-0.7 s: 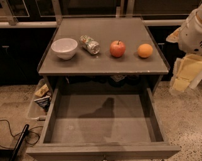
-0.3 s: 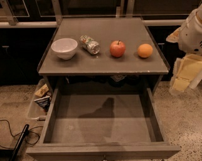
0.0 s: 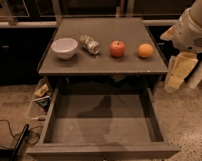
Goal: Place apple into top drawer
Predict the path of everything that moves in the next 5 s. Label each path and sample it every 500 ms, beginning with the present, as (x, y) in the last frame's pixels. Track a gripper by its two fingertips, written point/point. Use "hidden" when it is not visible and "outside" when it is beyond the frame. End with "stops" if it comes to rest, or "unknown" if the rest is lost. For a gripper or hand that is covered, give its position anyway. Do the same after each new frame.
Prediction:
robot gripper: (169, 90)/(161, 37) (157, 82)/(150, 32) (150, 74)/(144, 30) (147, 69)/(141, 30) (140, 66)/(136, 29) (132, 62)/(130, 28) (127, 59)/(126, 29) (124, 59)/(122, 32) (120, 58)/(118, 35) (117, 57)/(114, 39) (115, 55)/(113, 42)

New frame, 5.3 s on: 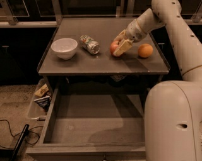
red apple: (118, 49) (119, 50) (119, 51) (126, 62) (133, 74) (136, 85) (131, 98) (128, 98) (124, 99) (117, 107) (112, 112)
robot gripper: (115, 55)/(113, 42) (116, 56)/(114, 43) (117, 58)/(115, 43) (123, 71)/(121, 53) (130, 83)/(127, 63) (132, 96)/(130, 74) (127, 108)/(126, 88) (124, 108)/(123, 89) (121, 108)/(120, 90) (113, 116)/(113, 99) (109, 120)/(109, 104)

